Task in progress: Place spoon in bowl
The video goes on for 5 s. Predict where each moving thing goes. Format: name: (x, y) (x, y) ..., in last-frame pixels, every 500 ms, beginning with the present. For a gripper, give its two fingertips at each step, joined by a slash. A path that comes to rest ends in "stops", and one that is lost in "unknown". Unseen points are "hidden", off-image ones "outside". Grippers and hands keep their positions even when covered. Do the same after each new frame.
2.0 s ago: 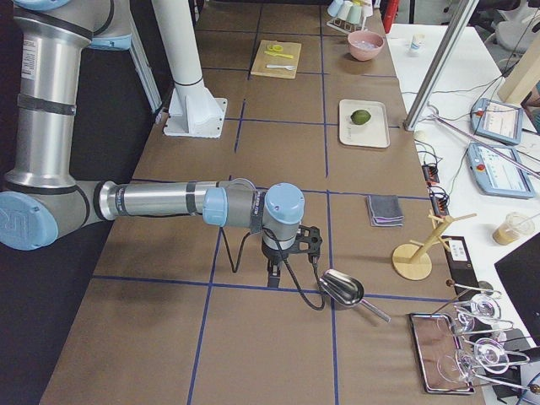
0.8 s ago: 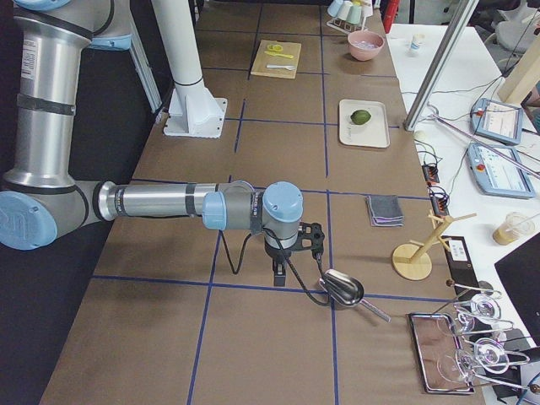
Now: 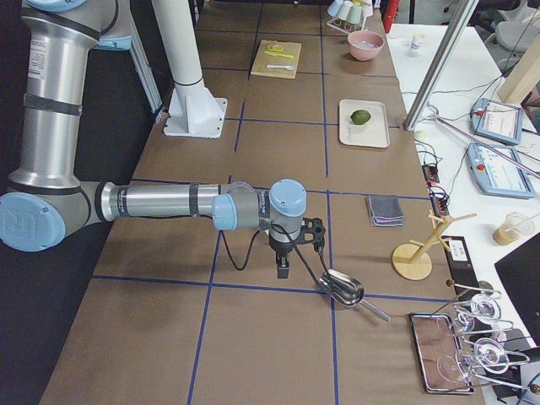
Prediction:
pale green bowl: hidden hidden (282, 229) (286, 212) (291, 189) (294, 153) (294, 121) (293, 118) (292, 115) stops
robot's left gripper: (296, 3)/(293, 8) (297, 3)/(294, 8) (297, 3)/(294, 8) (297, 3)/(294, 8) (298, 3)/(294, 8) (298, 7)/(293, 12) (297, 18)/(291, 23) (295, 31)/(289, 38) (289, 44)/(284, 51) (285, 55)/(280, 64) (285, 60)/(280, 68)
robot's right gripper: (280, 246)/(281, 274) (286, 234)/(287, 259) (285, 229)/(286, 252) (283, 234)/(284, 247) (289, 214)/(289, 215) (291, 156)/(291, 157) (291, 125)/(291, 126) (290, 121)/(290, 122) (289, 120)/(288, 121) (291, 111)/(289, 119) (297, 110)/(291, 128)

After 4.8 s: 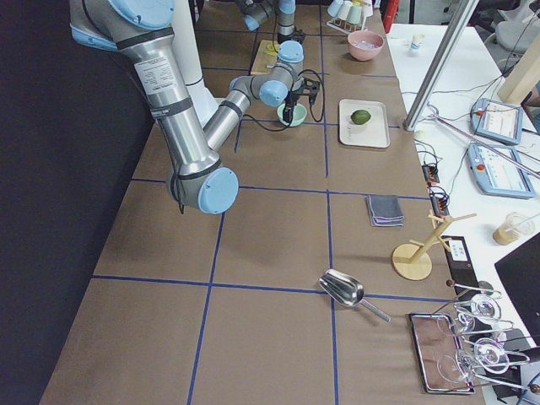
white spoon: (281, 67) (281, 67) (281, 67) (281, 67) (281, 67) (281, 74) (280, 84) (280, 91) hidden hidden hidden
robot's left gripper: (285, 58)/(280, 67) (284, 61)/(280, 69) (282, 65)/(280, 69) (281, 65)/(279, 69) (280, 66)/(279, 69) (278, 68)/(277, 69) (283, 78)/(282, 79) (279, 97)/(278, 98) (280, 108)/(279, 109) (283, 109)/(282, 110) (284, 109)/(284, 111)
robot's right gripper: (294, 106)/(289, 121) (298, 120)/(292, 139) (298, 127)/(292, 146) (298, 127)/(292, 146) (298, 128)/(292, 147) (298, 129)/(292, 147) (301, 135)/(295, 154) (301, 145)/(296, 164) stops

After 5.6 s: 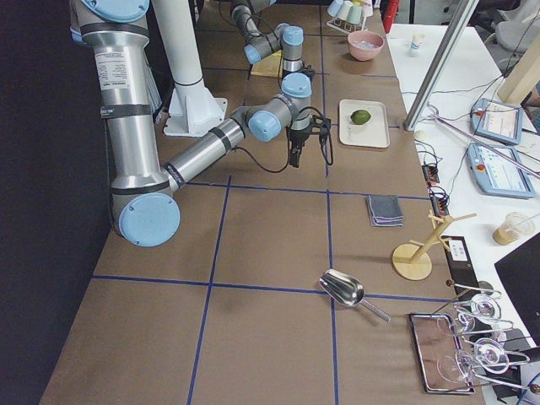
robot's left gripper: (290, 105)/(287, 111) (303, 90)/(300, 97) (314, 49)/(311, 56) (318, 4)/(314, 10) outside outside stops
robot's right gripper: (301, 147)/(296, 166) (299, 167)/(297, 188) (302, 206)/(304, 230) (301, 234)/(306, 261) (298, 249)/(304, 277) (297, 255)/(303, 284) (295, 259)/(301, 288) (294, 261)/(300, 290) (292, 264)/(297, 293) stops

